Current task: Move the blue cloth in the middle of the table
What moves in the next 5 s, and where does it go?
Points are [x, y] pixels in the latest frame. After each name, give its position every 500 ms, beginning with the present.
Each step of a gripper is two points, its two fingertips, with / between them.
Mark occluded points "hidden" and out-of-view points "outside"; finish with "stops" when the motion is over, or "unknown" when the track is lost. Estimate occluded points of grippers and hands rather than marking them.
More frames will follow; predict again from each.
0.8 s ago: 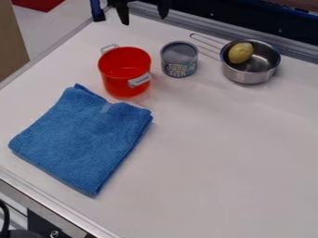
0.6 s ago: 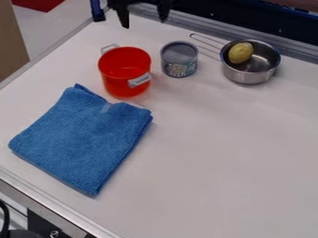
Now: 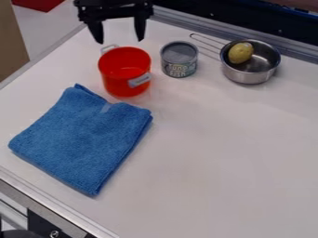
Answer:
blue cloth: [82, 139] [82, 139] [82, 139] [82, 139] [83, 139] [85, 140] [96, 146] [127, 164] [157, 181] [165, 182] [166, 175]
black robot gripper: [100, 43]/[140, 40] [73, 73]/[101, 77] [73, 95]/[92, 98] [73, 118]/[83, 119] [77, 134]/[81, 135] [85, 142]/[90, 143] [100, 151]/[105, 152] [131, 168]/[136, 169] [161, 184]/[167, 186] [169, 177]/[180, 179] [167, 159]/[185, 162]

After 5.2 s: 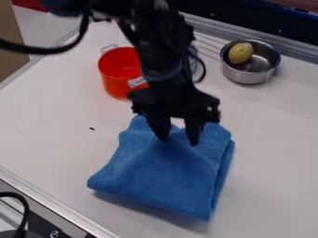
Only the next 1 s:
black robot gripper: [163, 140]/[194, 145] [141, 102]/[185, 102] [125, 75]/[172, 72]

